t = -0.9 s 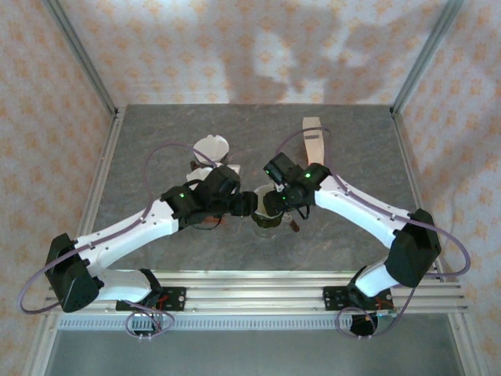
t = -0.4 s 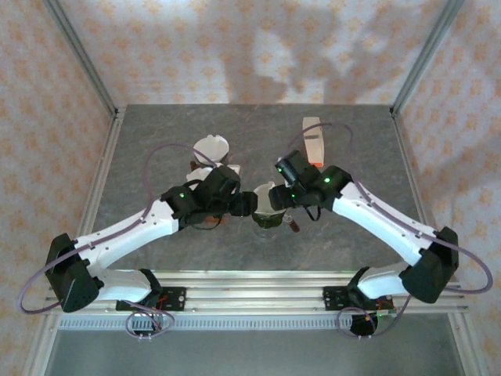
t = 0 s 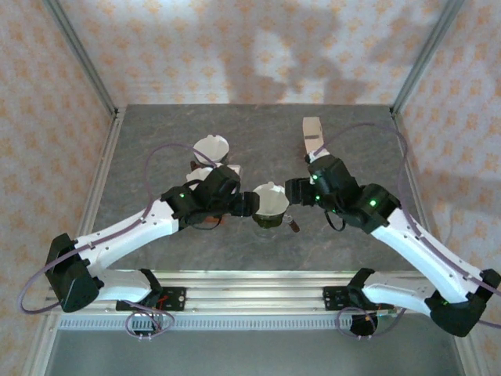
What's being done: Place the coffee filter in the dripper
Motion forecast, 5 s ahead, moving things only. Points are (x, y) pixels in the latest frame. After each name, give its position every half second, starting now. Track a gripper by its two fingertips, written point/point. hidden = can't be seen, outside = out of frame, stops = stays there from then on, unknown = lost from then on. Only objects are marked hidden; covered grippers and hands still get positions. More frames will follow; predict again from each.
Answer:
robot's left gripper: (233, 199)/(255, 201) (230, 198)/(258, 200) (212, 174)/(241, 174) (124, 173)/(155, 160) (124, 193)/(150, 181) (135, 182)/(162, 173) (139, 181)/(166, 173) (139, 180)/(166, 173) stops
robot's right gripper: (290, 185)/(312, 182) (297, 181)/(319, 180) (308, 173)/(332, 173) (313, 173)/(346, 177) (319, 174)/(352, 180) (327, 174)/(360, 181) (334, 170)/(368, 178) (349, 170)/(378, 180) (347, 174)/(373, 183) (341, 170)/(367, 178) (341, 170)/(366, 177)

